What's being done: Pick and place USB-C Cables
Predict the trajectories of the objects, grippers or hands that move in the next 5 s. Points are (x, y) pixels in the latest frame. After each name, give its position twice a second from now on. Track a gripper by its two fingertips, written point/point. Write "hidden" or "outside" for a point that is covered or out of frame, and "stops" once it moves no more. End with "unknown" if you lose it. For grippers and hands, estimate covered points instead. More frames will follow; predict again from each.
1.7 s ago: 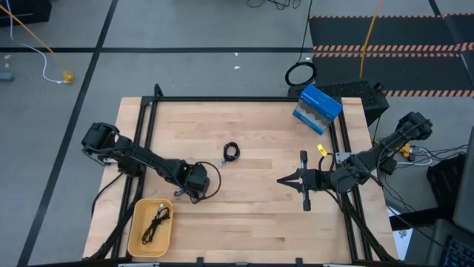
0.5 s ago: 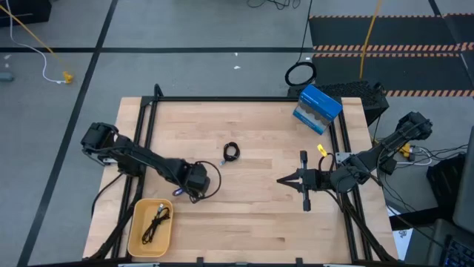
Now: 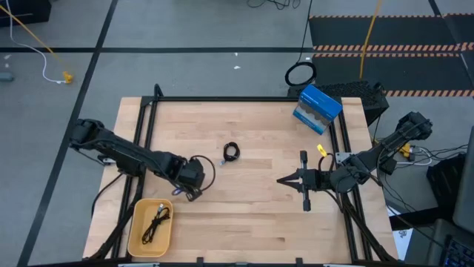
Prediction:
purple pen: (190, 185) (175, 180) (164, 175) (160, 172) (153, 183) (148, 203) hidden hidden hidden hidden hidden
robot's left gripper: (194, 181)/(194, 182) (178, 177)/(179, 178) (172, 172)/(172, 173) (169, 170)/(170, 171) (163, 181)/(164, 182) (149, 197)/(149, 198) (153, 214)/(154, 215) (155, 218)/(157, 219) (160, 224)/(162, 226) (158, 221)/(159, 222) (156, 220)/(161, 224)

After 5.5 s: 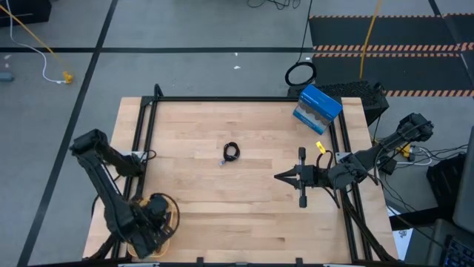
robot's left gripper: (158, 215)/(162, 219) (167, 195)/(169, 200) (177, 186)/(177, 192) (206, 178)/(204, 183) (191, 158)/(190, 163) (200, 162)/(200, 167) stops
robot's right gripper: (274, 176)/(274, 176) (274, 176)/(274, 176) (275, 176)/(275, 176) (275, 176)/(275, 176) (275, 177)/(275, 177) (271, 166)/(271, 166) (272, 148)/(272, 148) (275, 141)/(275, 141) (256, 146)/(256, 146) (241, 145)/(241, 145) (237, 148)/(237, 148)

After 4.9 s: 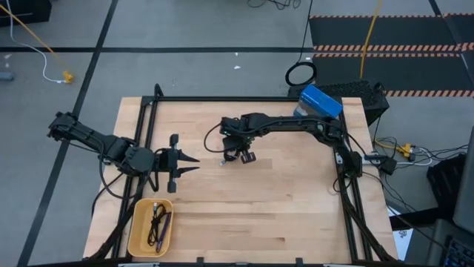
coiled black cable: (231, 153) (231, 153) (231, 153) hidden hidden hidden hidden hidden hidden (251, 177) (259, 172)
robot's right gripper: (237, 147)/(237, 147) (240, 153)/(239, 150) (242, 158)/(237, 151) (233, 162)/(227, 155) (230, 163)/(225, 155) (230, 162)/(226, 156) (231, 162)/(230, 160) (230, 168)/(228, 165) (240, 177)/(239, 174) (256, 186)/(254, 182) (260, 184)/(259, 180)

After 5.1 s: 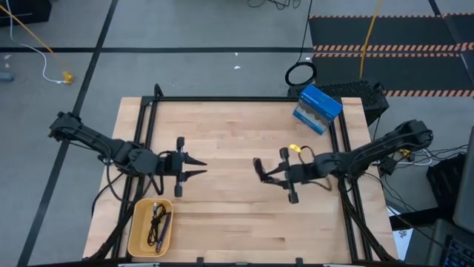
coiled black cable: (260, 170) (267, 160) (267, 160) (267, 160) (265, 160) (263, 161) (263, 162) (262, 165) (261, 167) stops
robot's left gripper: (208, 165)/(207, 170) (210, 163)/(209, 169) (211, 160)/(211, 166) (234, 152)/(235, 157) (245, 157)/(245, 163) (259, 156)/(259, 166) (264, 155)/(264, 163) (264, 160)/(264, 164) stops
robot's right gripper: (262, 181)/(261, 176) (268, 170)/(267, 165) (268, 169)/(267, 165) (268, 169)/(267, 165) (264, 169)/(264, 165) (263, 170)/(262, 166) (263, 170)/(262, 166) (263, 172)/(262, 168) (263, 174)/(262, 165) (266, 175)/(264, 161) (270, 176)/(267, 162)

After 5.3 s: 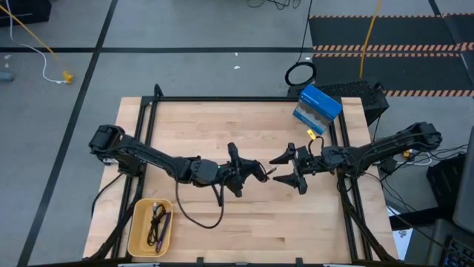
coiled black cable: (261, 171) (233, 186) (199, 206) (168, 217) (152, 217) (149, 217) hidden hidden hidden hidden hidden
robot's left gripper: (261, 163)/(261, 166) (234, 173)/(234, 177) (202, 193)/(202, 197) (165, 214)/(165, 217) (147, 213)/(147, 217) (149, 212)/(150, 215) (153, 210)/(154, 213) (150, 221)/(151, 224) (151, 226)/(152, 229) (146, 221)/(147, 225) (149, 218)/(151, 225)
robot's right gripper: (272, 176)/(269, 162) (285, 184)/(279, 170) (287, 183)/(282, 169) (287, 184)/(282, 169) (287, 184)/(282, 169) (287, 184)/(282, 169) (287, 184)/(282, 169) (286, 180)/(283, 173) stops

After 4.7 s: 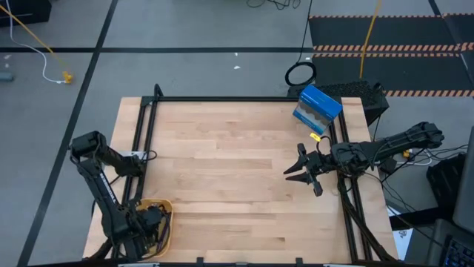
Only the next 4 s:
robot's left gripper: (146, 221)/(147, 226) (152, 216)/(153, 223) (174, 191)/(174, 199) (204, 154)/(205, 162) (213, 136)/(214, 143) (214, 144)/(214, 145) (202, 144)/(202, 145) (195, 144)/(195, 145) (193, 146)/(193, 146)
robot's right gripper: (285, 178)/(284, 174) (284, 176)/(283, 171) (284, 175)/(283, 171) (282, 165)/(282, 165) (280, 156)/(280, 156) (280, 155)/(280, 155) (280, 158)/(280, 158) (283, 156)/(283, 156) (287, 156)/(287, 156)

